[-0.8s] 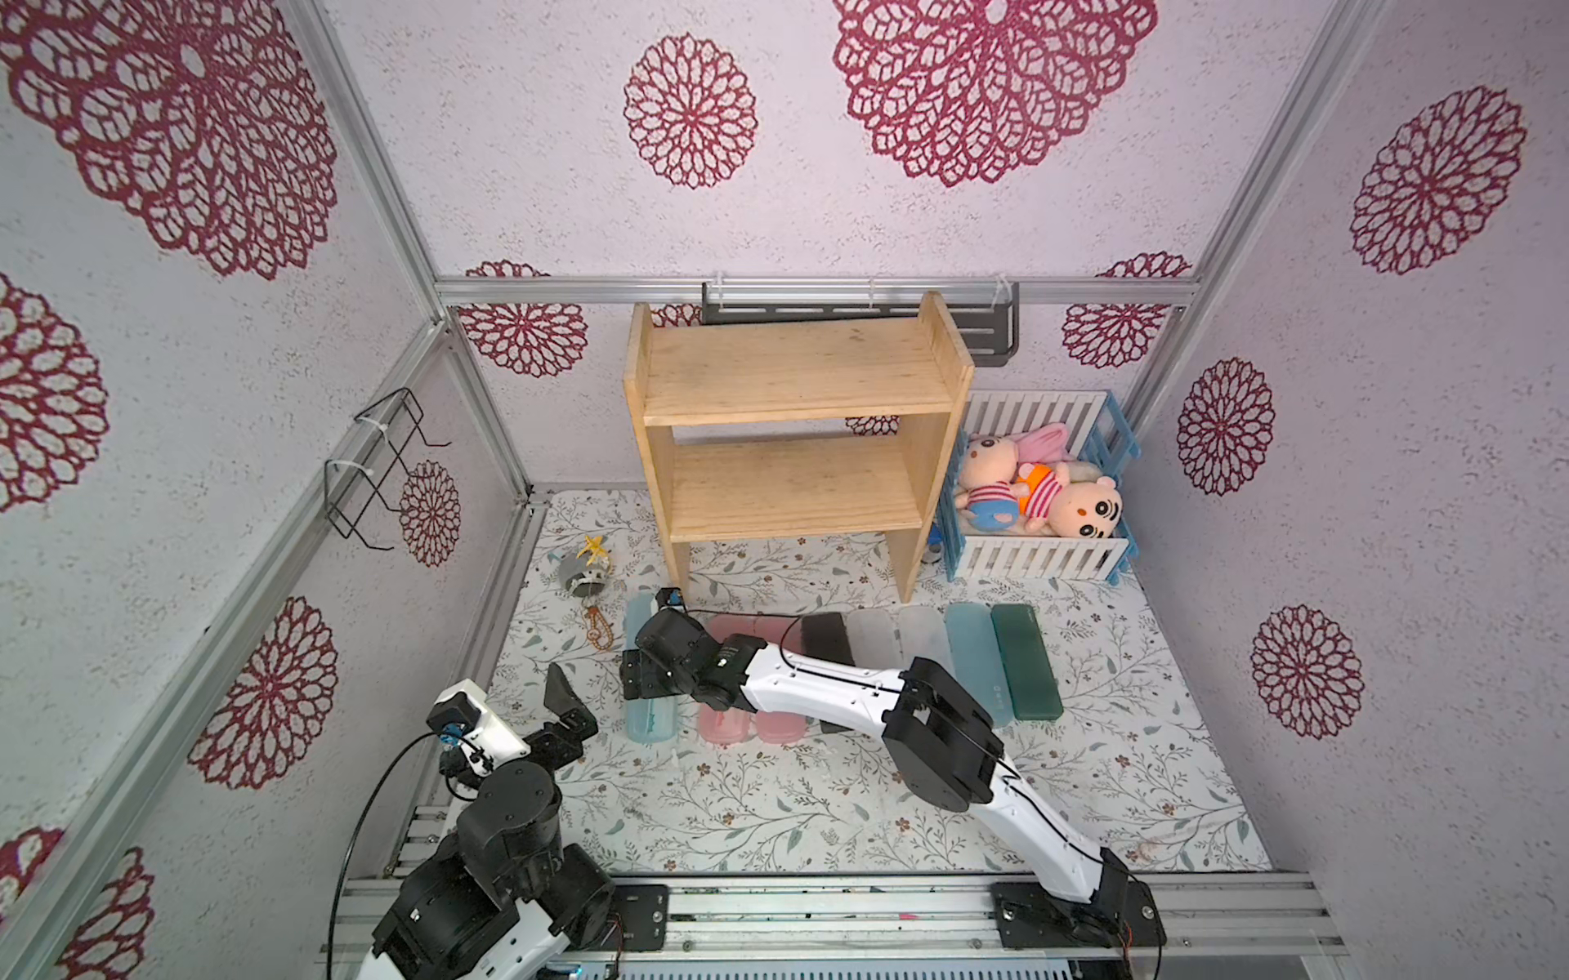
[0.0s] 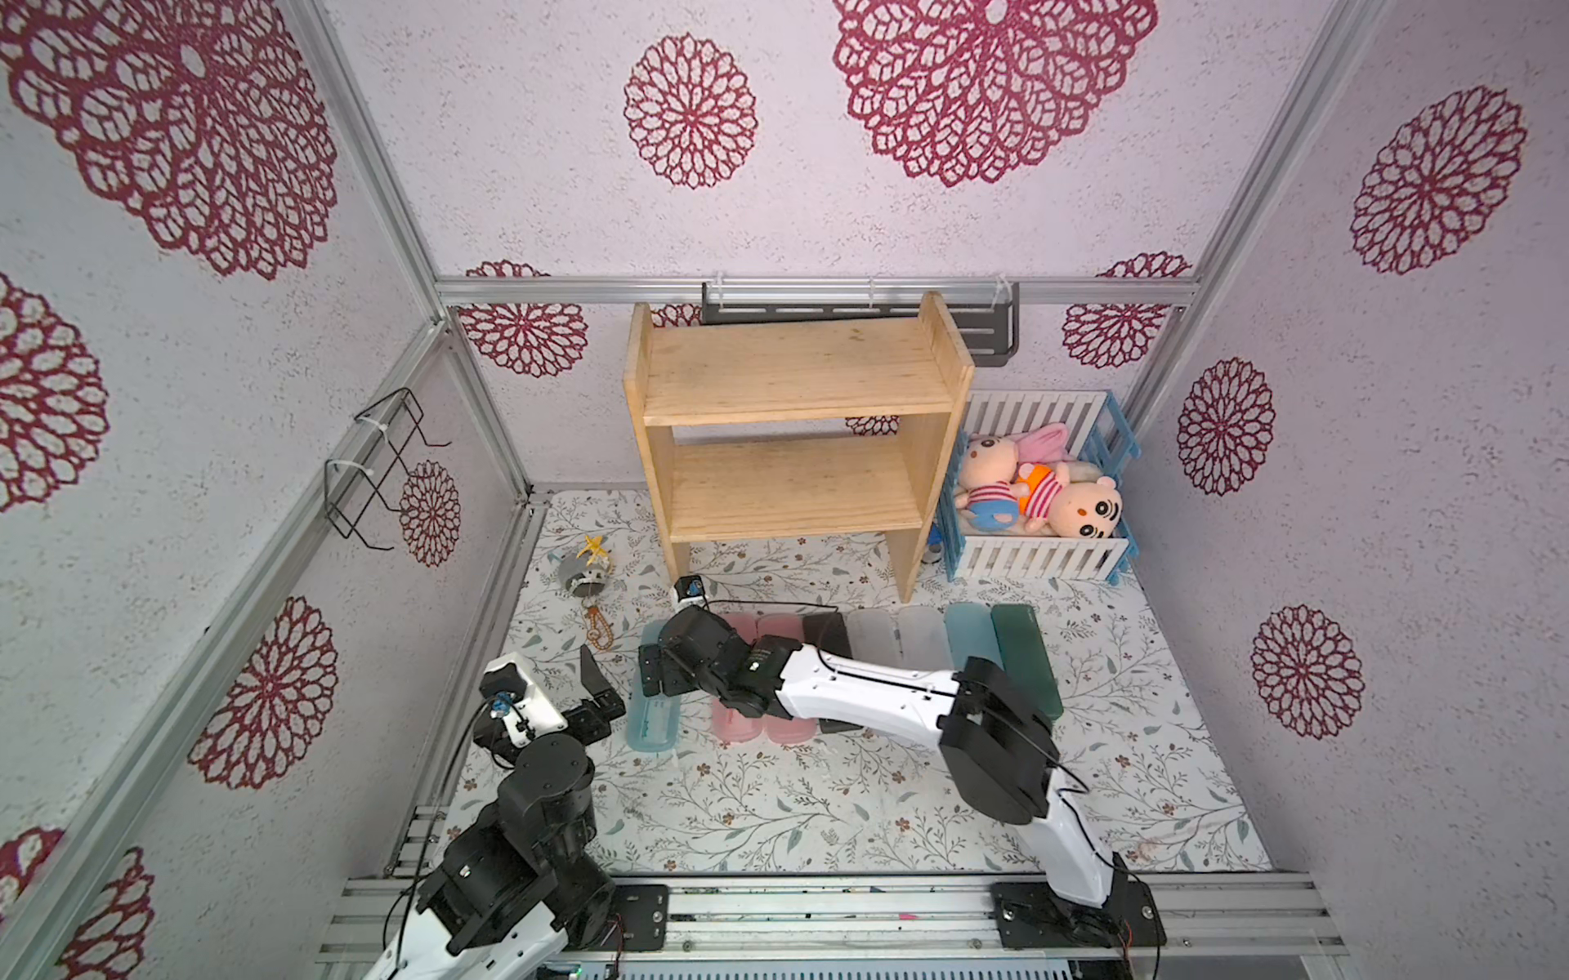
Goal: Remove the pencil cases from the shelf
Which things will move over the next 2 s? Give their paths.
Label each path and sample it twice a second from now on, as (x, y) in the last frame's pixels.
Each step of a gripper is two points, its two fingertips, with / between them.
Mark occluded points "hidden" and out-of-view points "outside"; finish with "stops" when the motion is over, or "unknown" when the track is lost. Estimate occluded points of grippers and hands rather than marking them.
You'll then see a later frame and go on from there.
robot's left gripper: (510, 683)/(587, 650) (509, 661)/(579, 632) (536, 630)/(599, 614) (543, 608)/(604, 594) (539, 605)/(601, 590)
robot's right gripper: (640, 660)/(701, 647) (822, 614)/(884, 606) (995, 608)/(1058, 615) (992, 618)/(1055, 620) (990, 605)/(1053, 606)

